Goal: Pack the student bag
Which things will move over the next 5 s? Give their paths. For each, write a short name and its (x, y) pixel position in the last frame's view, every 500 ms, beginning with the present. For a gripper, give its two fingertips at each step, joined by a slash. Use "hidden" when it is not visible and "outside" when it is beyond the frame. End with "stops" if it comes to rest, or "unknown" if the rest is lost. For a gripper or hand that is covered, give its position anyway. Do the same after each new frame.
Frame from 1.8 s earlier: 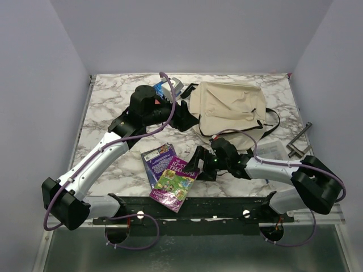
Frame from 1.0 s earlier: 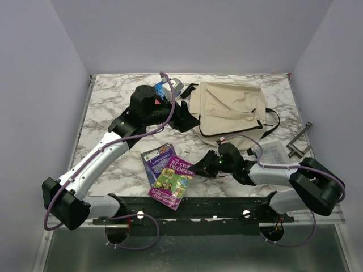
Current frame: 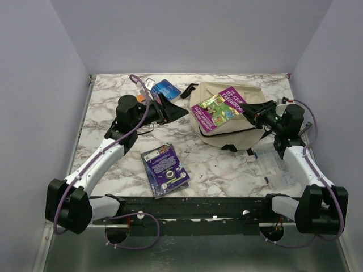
magenta and green Treehouse book: (219, 109) (211, 105) (204, 105) (189, 101) (171, 97) (166, 103) (167, 103) (168, 104) (176, 117) (185, 132) (198, 124)
robot's left gripper: (180, 112)/(188, 111) (186, 116)/(190, 109) (190, 115)/(192, 110) (183, 112)/(183, 111) (161, 104)/(164, 102) (159, 110)/(162, 109) (159, 110)/(162, 109) (160, 110)/(163, 109) (164, 113)/(167, 112) (175, 137)/(176, 135) (191, 128)/(192, 125)
robot's right gripper: (240, 106)/(240, 108) (232, 102)/(231, 105) (224, 103)/(223, 106) (221, 102)/(225, 111) (224, 135)/(238, 128) (233, 135)/(242, 127) (232, 123)/(237, 120) (229, 127)/(235, 121) (226, 115)/(226, 115) (230, 101)/(230, 101) (229, 99)/(229, 99)

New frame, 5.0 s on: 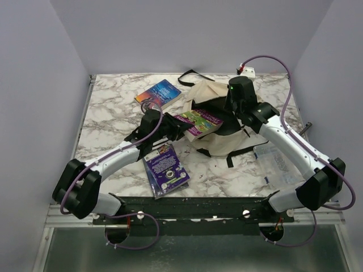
magenta and green Treehouse book: (199, 124) (202, 120) (206, 117) (211, 116) hidden hidden hidden (221, 116) (222, 117) (223, 118) (223, 120)
robot's left gripper: (191, 128)/(192, 125) (201, 120)/(202, 118) (208, 116)/(209, 114) (207, 125)/(208, 123) (218, 110)/(220, 108) (222, 108)/(223, 105) (214, 121)/(221, 108) (214, 123)/(222, 110) (223, 120)/(230, 109) (217, 125)/(221, 119) (212, 121)/(223, 115)
robot's right gripper: (229, 99)/(229, 99) (224, 95)/(224, 95) (220, 95)/(220, 95) (226, 92)/(226, 92) (222, 93)/(222, 93) (222, 93)/(222, 93) (229, 95)/(229, 95) (235, 94)/(235, 94) (237, 94)/(237, 94) (239, 94)/(239, 94) (244, 102)/(244, 102)

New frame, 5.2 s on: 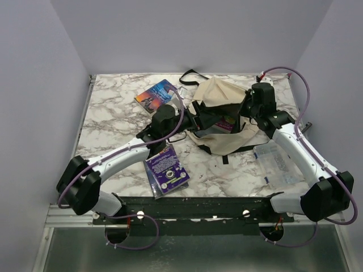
purple paperback book: (166, 168) (166, 168) (166, 168) (166, 168) (166, 168) (166, 168) (167, 164) (171, 157) (171, 157) (172, 155) (179, 153)
robot's left gripper: (209, 120)/(220, 118) (155, 134)/(167, 131) (153, 140)/(164, 138) (158, 139)/(167, 139) (158, 141)/(168, 141) (158, 142)/(168, 142) (155, 139)/(166, 137) (153, 159)/(162, 150) (156, 163)/(163, 152) (163, 157)/(166, 152) (167, 150)/(168, 149)
robot's right gripper: (240, 106)/(241, 106) (222, 124)/(232, 123) (191, 169)/(200, 170) (183, 175)/(191, 178) (182, 174)/(189, 177) (182, 174)/(184, 175) (185, 169)/(185, 169) (188, 165)/(188, 165) (186, 163)/(187, 163) (186, 163)/(187, 164) (189, 162)/(198, 164)

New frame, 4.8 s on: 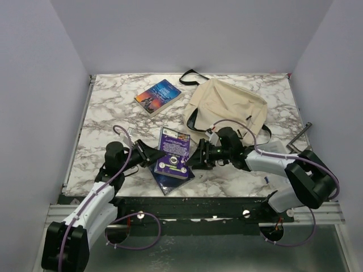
purple paperback book: (173, 153) (187, 153) (195, 156) (193, 171) (193, 183) (191, 184) (190, 176) (190, 177) (189, 170) (189, 163) (189, 152)
robot's left gripper: (164, 153)/(165, 152) (173, 148)/(174, 148) (185, 156)/(186, 157) (185, 169)/(185, 170) (186, 177)/(186, 179) (187, 173)/(187, 175) (188, 166)/(188, 169) (188, 168)/(188, 170) (188, 163)/(188, 165) (176, 150)/(176, 156) (174, 149)/(173, 150)
robot's right gripper: (186, 163)/(192, 167) (194, 150)/(205, 148) (200, 135)/(215, 126) (199, 155)/(205, 145) (200, 169)/(201, 160) (201, 175)/(200, 169) (200, 145)/(209, 134) (197, 167)/(200, 161) (200, 169)/(200, 168) (200, 150)/(200, 149) (200, 142)/(200, 141)

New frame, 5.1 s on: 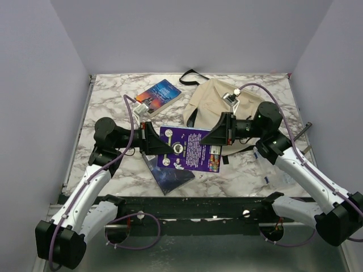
purple paperback book: (189, 149) (166, 125) (159, 133) (169, 142) (187, 138) (198, 127) (204, 118) hidden (216, 118) (217, 120) (218, 121)
robot's left gripper: (174, 149)/(174, 149) (157, 128)/(159, 128) (149, 136)/(151, 135) (159, 145)/(160, 143) (179, 140)/(180, 138) (189, 132)/(190, 129) (200, 117)/(200, 114) (218, 120)/(218, 118) (213, 124)/(216, 116) (223, 118)/(226, 111) (213, 126)/(219, 116)
robot's right gripper: (200, 141)/(200, 140) (211, 128)/(225, 126) (212, 136)/(220, 130) (221, 120)/(221, 120) (228, 110)/(228, 110) (224, 110)/(224, 110) (222, 106)/(222, 106) (221, 106)/(221, 106) (224, 106)/(224, 106) stops

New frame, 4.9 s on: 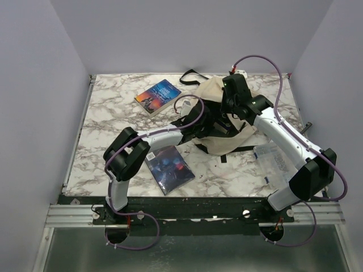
dark blue glossy book: (168, 168) (168, 168) (168, 168) (168, 168) (168, 168) (168, 167) (167, 165) (166, 162) (169, 156) (177, 150) (178, 149)
robot's left gripper: (214, 126)/(220, 115) (201, 132)/(211, 125) (161, 149)/(170, 146) (149, 169)/(159, 162) (151, 174)/(161, 165) (152, 175)/(162, 166) (152, 174)/(162, 165) (153, 174)/(162, 167) (158, 164)/(165, 159) (175, 162)/(179, 160) (172, 164)/(178, 161)
robot's right gripper: (225, 106)/(225, 106) (227, 110)/(227, 110) (217, 124)/(228, 122) (194, 157)/(205, 155) (187, 173)/(193, 173) (190, 174)/(196, 174) (191, 174)/(191, 174) (189, 174)/(189, 174) (189, 173)/(189, 173) (188, 172)/(189, 172) (190, 171)/(194, 171)

